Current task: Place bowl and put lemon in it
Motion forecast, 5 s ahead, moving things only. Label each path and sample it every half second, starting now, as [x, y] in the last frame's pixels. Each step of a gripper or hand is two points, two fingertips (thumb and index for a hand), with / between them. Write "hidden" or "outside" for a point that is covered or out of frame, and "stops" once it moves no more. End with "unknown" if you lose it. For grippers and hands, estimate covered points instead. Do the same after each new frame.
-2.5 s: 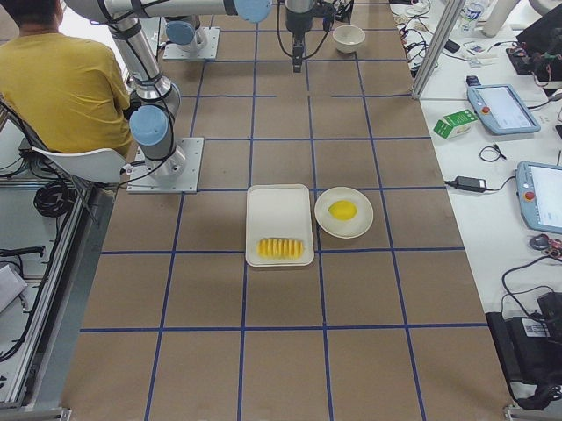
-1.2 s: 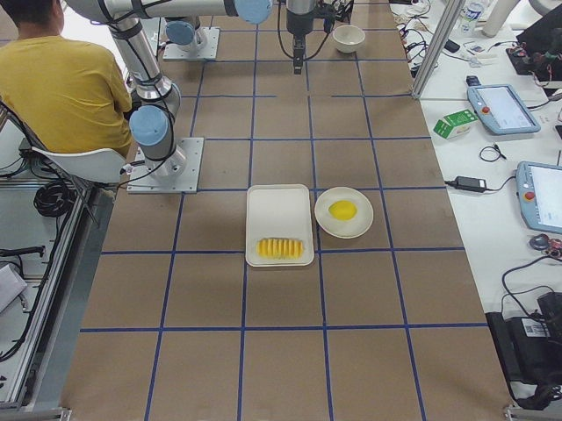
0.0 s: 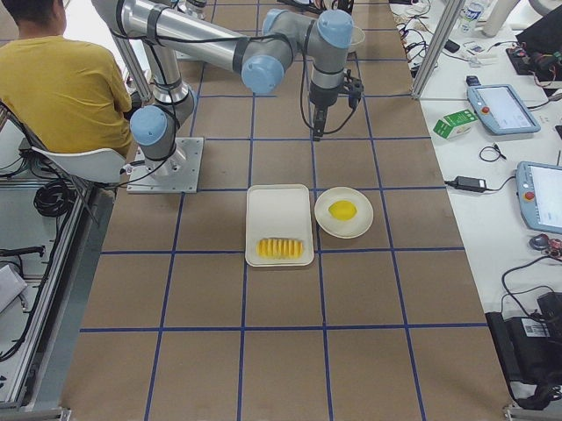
white bowl: [349, 39] [349, 39] [348, 38] [348, 38] [346, 41] [340, 47] [337, 51] hidden hidden hidden [311, 84]
yellow lemon: [342, 210] [342, 210] [342, 210] [342, 210] [341, 205] [337, 193] [334, 177] [334, 157] [334, 137] [334, 119] [333, 102]
robot's left gripper: [338, 10]/[341, 20] [342, 22]/[344, 32] [344, 31]/[347, 38] [344, 36]/[345, 37] [342, 33]/[342, 33] [340, 36]/[340, 36] [328, 59]/[328, 59] [321, 72]/[321, 72] [310, 76]/[310, 76] [317, 55]/[318, 63] [314, 4]/[314, 16]
robot's right gripper: [318, 117]/[316, 138] [345, 164]/[346, 185] [351, 188]/[351, 209] [346, 197]/[346, 217] [344, 205]/[342, 220] [342, 197]/[340, 210] [332, 164]/[330, 178] [332, 145]/[331, 159] [335, 131]/[334, 145] [335, 111]/[334, 124] [335, 95]/[333, 107]

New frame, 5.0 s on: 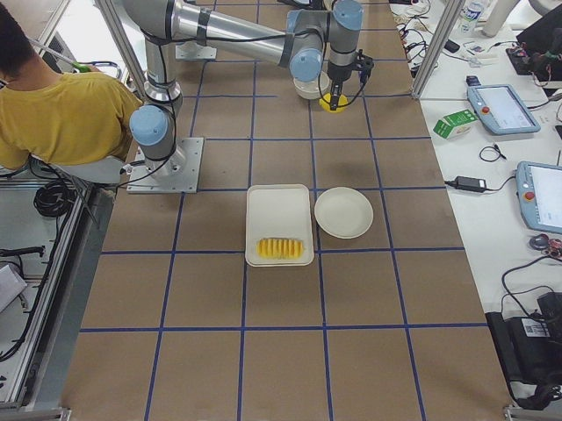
yellow lemon: [334, 103] [330, 90] [326, 77] [321, 74] [316, 80] [313, 83] stops
person's hand: outside outside [26, 39]/[18, 38] [30, 43]/[23, 39] [36, 48]/[33, 43] [39, 53]/[38, 45] [40, 57]/[39, 48] stops
robot's left gripper: [314, 7]/[314, 19] outside outside outside stops
robot's right gripper: [335, 96]/[333, 108] [334, 81]/[332, 92] [329, 70]/[328, 81] [320, 69]/[319, 79] [316, 76]/[315, 86] [312, 83]/[311, 92] [314, 75]/[312, 89] [315, 63]/[314, 78] [307, 57]/[306, 74] [300, 64]/[299, 82] [297, 59]/[296, 77]

